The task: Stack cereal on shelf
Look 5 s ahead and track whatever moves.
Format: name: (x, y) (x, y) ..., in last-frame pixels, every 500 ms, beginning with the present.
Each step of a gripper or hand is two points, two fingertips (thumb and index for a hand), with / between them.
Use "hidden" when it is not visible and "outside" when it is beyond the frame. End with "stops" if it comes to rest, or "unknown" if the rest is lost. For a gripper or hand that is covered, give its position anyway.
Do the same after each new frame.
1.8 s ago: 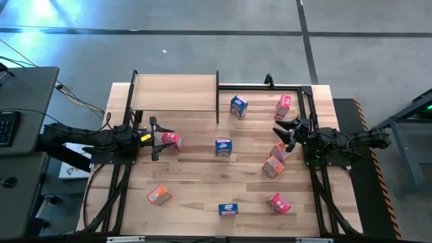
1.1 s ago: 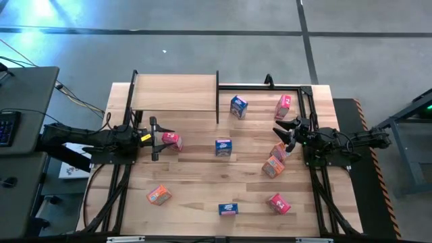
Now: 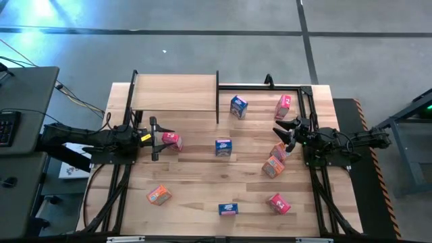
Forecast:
robot's right gripper: (273, 128)/(275, 122) (276, 123)/(279, 116) (280, 111)/(286, 103) (265, 101)/(273, 93) (250, 92)/(257, 85) (242, 95)/(249, 88) (236, 100)/(245, 92) (235, 106)/(243, 98) (238, 108)/(246, 100) stops

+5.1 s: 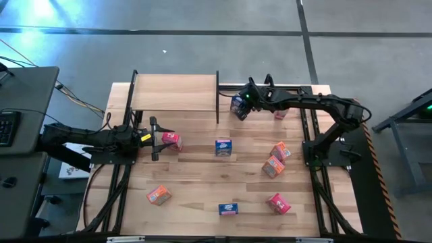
blue cereal box: (238, 105) (236, 94) (233, 79) (228, 67) (219, 65) (212, 72) (209, 80) stops
human hand: outside outside outside outside (255, 242)/(259, 238) (249, 241)/(252, 236) (241, 239)/(244, 233) (241, 238)/(243, 233) (239, 237)/(241, 231) stops
robot's right gripper: (240, 105)/(245, 101) (239, 95)/(244, 90) (237, 80)/(241, 74) (231, 69)/(236, 62) (221, 67)/(225, 60) (216, 75)/(218, 67) (214, 82)/(215, 75) (214, 84)/(216, 77) stops

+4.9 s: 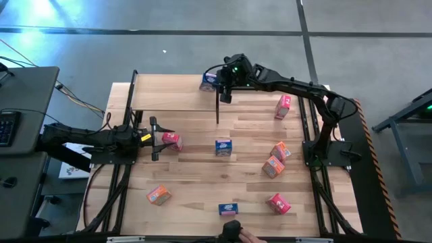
human hand: (239, 236)/(241, 229) (238, 235)/(241, 229) (239, 234)/(241, 228) (245, 237)/(247, 232) (250, 242)/(252, 238) outside (238, 240)/(240, 235) (239, 242)/(242, 237) outside outside outside
robot's right gripper: (213, 86)/(214, 77) (212, 85)/(214, 76) (212, 86)/(214, 75) (217, 82)/(219, 71) (217, 94)/(219, 84) (212, 96)/(215, 86) (209, 91)/(213, 81) (212, 95)/(216, 85) (205, 99)/(207, 89) (205, 94)/(209, 84) (206, 91)/(210, 81)

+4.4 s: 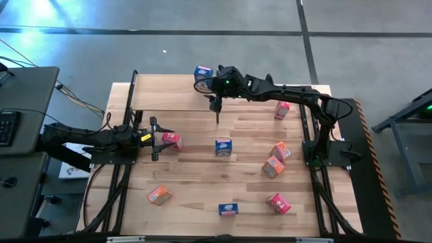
robot's right gripper: (204, 95)/(208, 85) (206, 92)/(210, 82) (207, 90)/(211, 80) (210, 95)/(213, 85) (221, 107)/(224, 96) (231, 112)/(234, 101) (252, 128)/(254, 117) (266, 136)/(267, 124) (270, 137)/(271, 126) stops

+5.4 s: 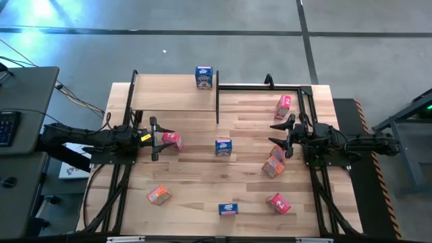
robot's left gripper: (175, 133)/(175, 143) (175, 133)/(175, 143) (173, 127)/(174, 137) (170, 122)/(171, 131) (162, 132)/(166, 138) (155, 150)/(161, 156) (151, 169)/(157, 175) (151, 180)/(158, 189) (154, 184)/(162, 195) (156, 185)/(164, 197) (156, 187)/(162, 197)

